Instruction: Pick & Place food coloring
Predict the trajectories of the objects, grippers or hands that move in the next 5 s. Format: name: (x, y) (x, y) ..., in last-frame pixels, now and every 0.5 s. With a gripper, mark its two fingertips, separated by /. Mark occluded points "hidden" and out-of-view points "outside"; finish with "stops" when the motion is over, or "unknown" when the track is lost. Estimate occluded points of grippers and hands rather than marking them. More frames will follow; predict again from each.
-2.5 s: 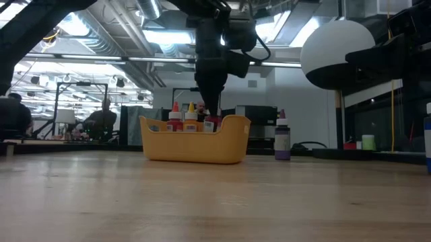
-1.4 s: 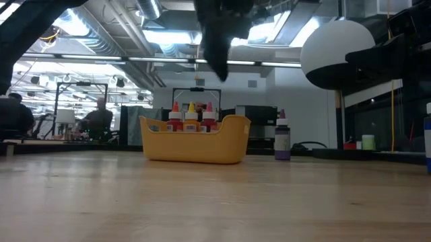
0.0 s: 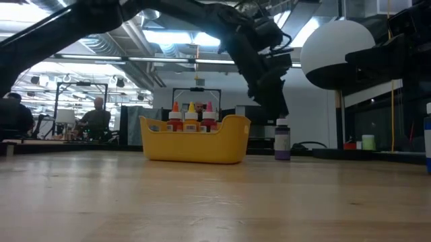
purple food coloring bottle: (282, 137) (285, 122) (288, 107) (275, 89) (237, 67) (226, 75) (232, 99) (232, 112) (232, 125) (232, 132) (232, 132)
robot's left gripper: (280, 113)/(287, 113) (282, 128)/(286, 128) (286, 125)/(289, 124) (278, 62)/(280, 58) (238, 67)/(238, 61) (240, 55)/(238, 51) (237, 82)/(236, 80) (239, 96)/(237, 95) (238, 111)/(237, 110) stops

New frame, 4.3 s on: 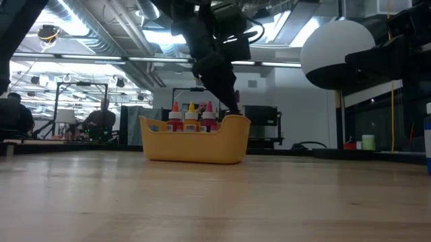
robot's left gripper: (237, 111)/(236, 111) (239, 110)/(237, 110) (234, 118)/(233, 118) (235, 118)/(233, 118) (230, 98)/(229, 97) (206, 30)/(207, 26) (142, 12)/(141, 12) (116, 18)/(115, 18) (115, 60)/(115, 60) stops

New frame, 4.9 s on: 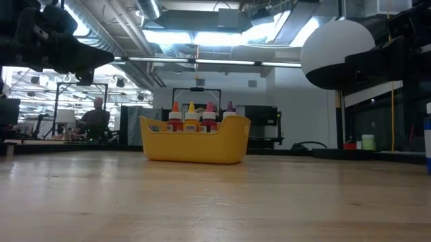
blue food coloring bottle: (430, 138) (430, 138) (430, 138) (430, 138) (430, 138) (430, 138) (430, 138) (430, 138) (424, 128) (414, 110) (331, 71)
robot's right gripper: (346, 61)/(346, 61) (338, 48)/(337, 49) (339, 39)/(339, 39) (372, 39)/(371, 42) (407, 48)/(408, 74) (424, 71)/outside outside outside outside outside (346, 56)/(345, 64)

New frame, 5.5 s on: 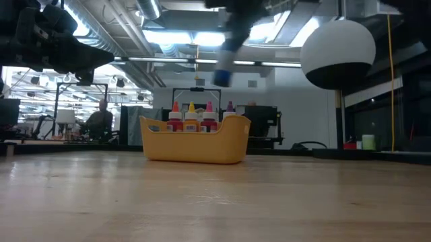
blue food coloring bottle: (226, 61) (196, 86) (207, 80) (201, 76) (190, 86) (185, 97) (184, 103) (183, 109) (181, 117) stops
robot's right gripper: (237, 49)/(235, 56) (204, 79)/(204, 83) (215, 66)/(215, 68) (203, 64)/(204, 66) (195, 79)/(196, 80) (192, 95)/(193, 96) (189, 93)/(190, 95) (190, 101)/(190, 103) (189, 110)/(189, 111) (190, 110)/(190, 112) (191, 114)/(190, 115)

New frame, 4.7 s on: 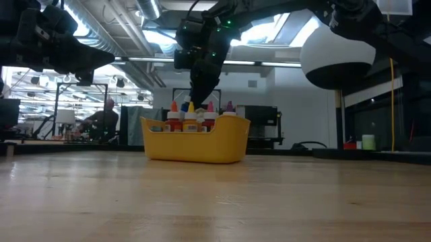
blue food coloring bottle: (181, 119) (181, 122) (181, 130) stops
robot's right gripper: (190, 110)/(190, 112) (188, 115)/(188, 116) (190, 119)/(190, 120) (191, 121)/(191, 122) (191, 122)/(191, 123) (200, 88)/(201, 91) outside outside outside (367, 23)/(367, 23) (347, 58)/(347, 58)

